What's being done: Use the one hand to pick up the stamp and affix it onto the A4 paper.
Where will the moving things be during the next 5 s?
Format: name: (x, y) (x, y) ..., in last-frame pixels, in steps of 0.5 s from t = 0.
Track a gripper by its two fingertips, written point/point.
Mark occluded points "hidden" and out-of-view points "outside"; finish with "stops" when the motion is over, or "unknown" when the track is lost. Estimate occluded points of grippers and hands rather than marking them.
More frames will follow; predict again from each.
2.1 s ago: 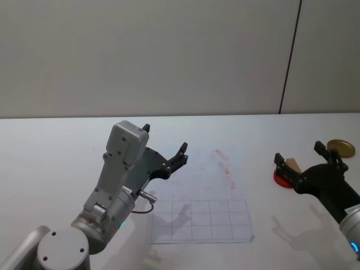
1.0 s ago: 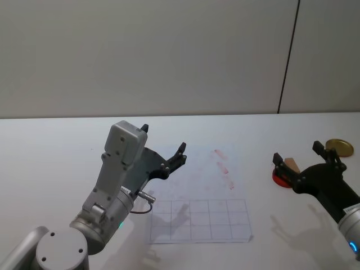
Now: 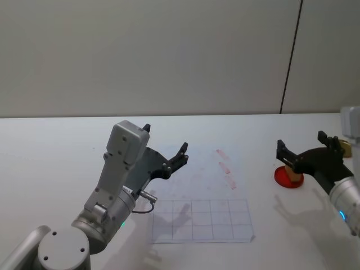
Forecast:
wooden stamp: (293, 170) (293, 170) (293, 170) (293, 170) (292, 170) (291, 170) (291, 162) (284, 132) (257, 134) (237, 147) (226, 158)
robot's right gripper: (278, 145)/(315, 136) (283, 153)/(319, 146) (283, 160)/(317, 155) (285, 164)/(306, 161) (290, 165)/(297, 164) (290, 167)/(296, 165) (290, 158)/(297, 157) (282, 126)/(290, 125) (254, 127)/(261, 125) (231, 146)/(238, 144) (223, 153)/(229, 150)

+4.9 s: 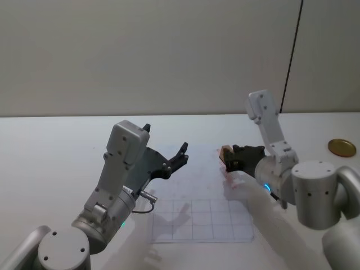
wooden stamp: (227, 156) (222, 163) (217, 167) (216, 169) (216, 170) (222, 159) (232, 142) (273, 128) (298, 146) (301, 161) (298, 169)
robot's right gripper: (224, 152)/(230, 150) (219, 160)/(225, 158) (214, 165)/(220, 163) (213, 171)/(218, 168) (211, 172)/(217, 169) (214, 168)/(219, 165) (228, 139)/(235, 136) (270, 125)/(277, 123) (294, 141)/(302, 140) (299, 158)/(307, 157) (289, 160)/(303, 157)

